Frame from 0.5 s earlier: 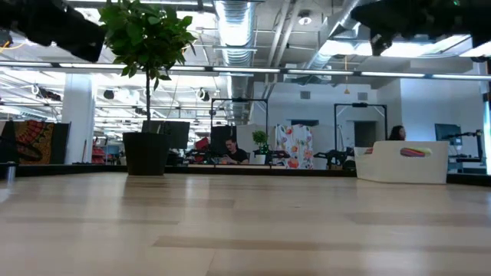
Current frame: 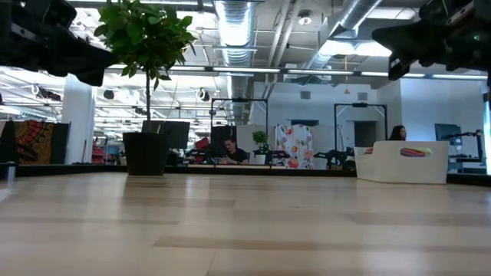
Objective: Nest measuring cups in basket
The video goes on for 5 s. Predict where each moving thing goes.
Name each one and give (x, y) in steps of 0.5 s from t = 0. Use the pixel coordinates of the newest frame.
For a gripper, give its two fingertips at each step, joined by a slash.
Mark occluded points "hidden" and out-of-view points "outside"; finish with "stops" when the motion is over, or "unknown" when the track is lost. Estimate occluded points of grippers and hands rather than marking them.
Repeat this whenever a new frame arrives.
robot's left gripper: (117, 55)/(117, 55) (124, 68)/(124, 68) (124, 70)/(124, 70) (123, 74)/(123, 74) (126, 77)/(126, 77) stops
robot's right gripper: (377, 31)/(377, 32) (390, 41)/(390, 41) (400, 40)/(399, 41) (395, 56)/(394, 57) (396, 60)/(392, 62) stops

